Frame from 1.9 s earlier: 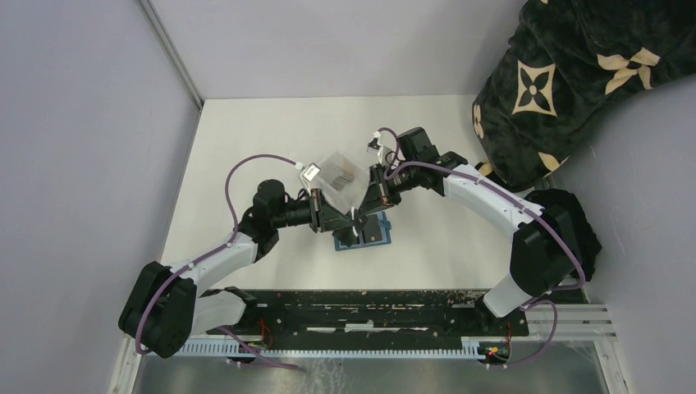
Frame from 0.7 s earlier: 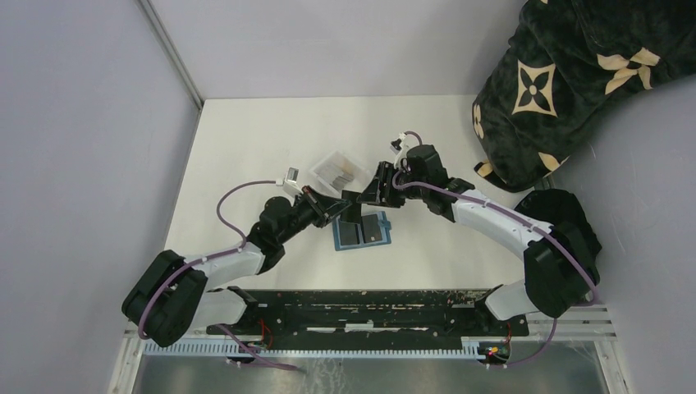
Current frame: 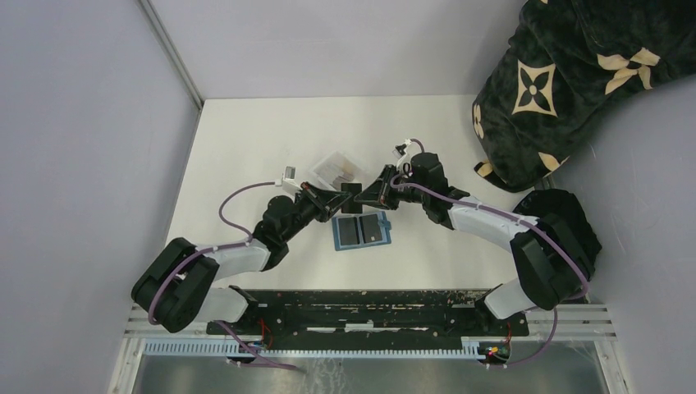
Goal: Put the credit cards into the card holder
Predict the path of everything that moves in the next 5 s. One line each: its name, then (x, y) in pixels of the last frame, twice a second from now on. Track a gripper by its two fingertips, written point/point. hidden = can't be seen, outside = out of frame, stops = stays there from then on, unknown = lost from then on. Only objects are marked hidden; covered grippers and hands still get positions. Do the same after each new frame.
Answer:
black credit card: (351, 198) (360, 206) (368, 215) (375, 218) (381, 222) (387, 224) (386, 223) (385, 222) (380, 220) (373, 219) (362, 223)
robot's left gripper: (351, 194)/(351, 194) (338, 202)/(344, 192) (338, 228)/(345, 224) (344, 230)/(350, 228) (347, 233)/(353, 231) (347, 234)/(352, 232) (347, 234)/(353, 233) (348, 234)/(352, 233) (345, 236)/(350, 234) (341, 233)/(345, 232) (333, 239)/(337, 238)
robot's right gripper: (355, 200)/(355, 201) (358, 206)/(358, 206) (370, 219)/(370, 219) (377, 226)/(377, 226) (385, 225)/(385, 225) (389, 223)/(389, 223) (386, 221)/(386, 221) (385, 223)/(385, 223) (381, 219)/(381, 219) (373, 218)/(373, 218) (364, 221)/(364, 221)

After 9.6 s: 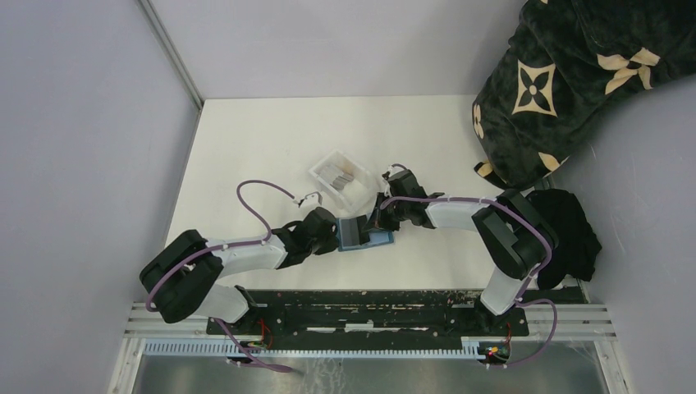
robot's left gripper: (338, 242)/(338, 242) (342, 241)/(342, 241) (344, 241)/(344, 241) (347, 240)/(347, 240) (346, 239)/(346, 239) (335, 239)/(337, 239) (317, 211)/(326, 206) (312, 204)/(323, 198) (313, 202)/(323, 195) (318, 198)/(328, 192) (318, 196)/(329, 190)
robot's right gripper: (364, 230)/(364, 230) (357, 230)/(369, 231) (356, 233)/(369, 233) (356, 235)/(371, 233) (356, 235)/(373, 231) (359, 228)/(377, 223) (344, 184)/(362, 178) (335, 171)/(350, 168) (328, 168)/(343, 164) stops

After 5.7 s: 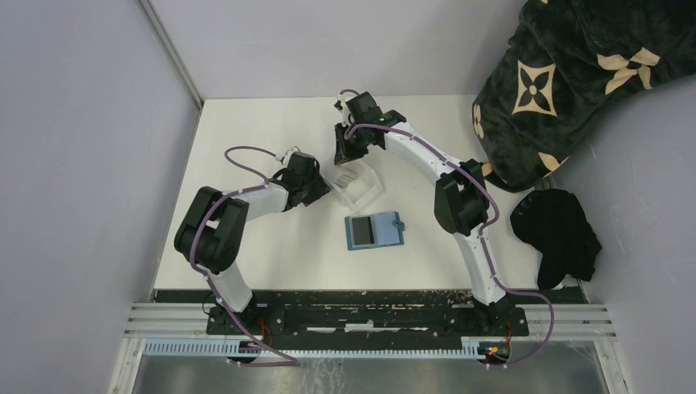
gold credit card: (348, 172) (350, 165) (360, 162) (371, 193) (364, 211) (360, 215) (365, 228) (369, 236) (368, 230) stops
robot's left gripper: (319, 195)/(329, 189) (319, 195)/(329, 189) (314, 178)/(328, 172) (344, 181)/(355, 181) (353, 200)/(359, 202) (357, 208)/(359, 209) (358, 223)/(358, 223) (367, 230)/(367, 230) (363, 219)/(363, 219) (366, 218)/(366, 218) (372, 221)/(372, 221)
robot's right gripper: (335, 163)/(338, 162) (347, 157)/(347, 157) (364, 149)/(364, 149) (376, 184)/(376, 184) (372, 200)/(372, 200) (365, 199)/(365, 199) (369, 196)/(375, 198) (401, 210)/(403, 210) (408, 211)/(409, 211) (408, 215)/(409, 215) (408, 220)/(409, 220)

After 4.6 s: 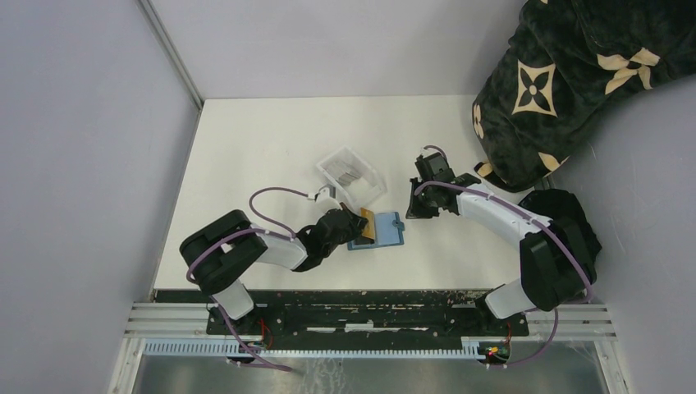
gold credit card: (367, 225) (369, 228) stops
robot's left gripper: (366, 218)/(366, 218) (373, 221)/(373, 221) (372, 225)/(372, 225) (370, 225)/(370, 225) (373, 225)/(373, 225) (376, 225)/(376, 225) (379, 225)/(379, 225) (383, 225)/(383, 225) (374, 224)/(374, 224) stops
robot's right gripper: (408, 215)/(409, 215) (408, 220)/(409, 220) (408, 223)/(409, 223) (409, 223)/(409, 223) (408, 226)/(409, 226) stops

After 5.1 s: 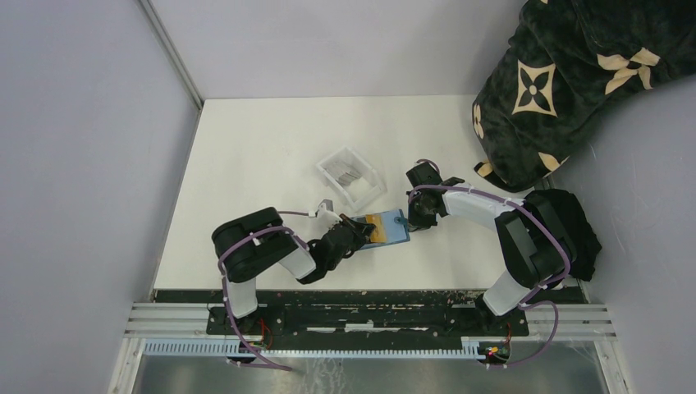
blue card holder: (381, 229) (381, 229) (381, 229) (381, 229) (381, 229) (374, 231) (359, 236) stops
gold credit card: (375, 229) (377, 229) (378, 229) (380, 229) (382, 229) (378, 230) (365, 234) stops
robot's left gripper: (374, 225)/(374, 225) (374, 226)/(374, 226) (374, 225)/(374, 225) (381, 225)/(381, 225) (383, 229)/(391, 223) (376, 233)/(387, 229) (358, 236)/(362, 234) (354, 234)/(356, 233) (348, 236)/(361, 230) stops

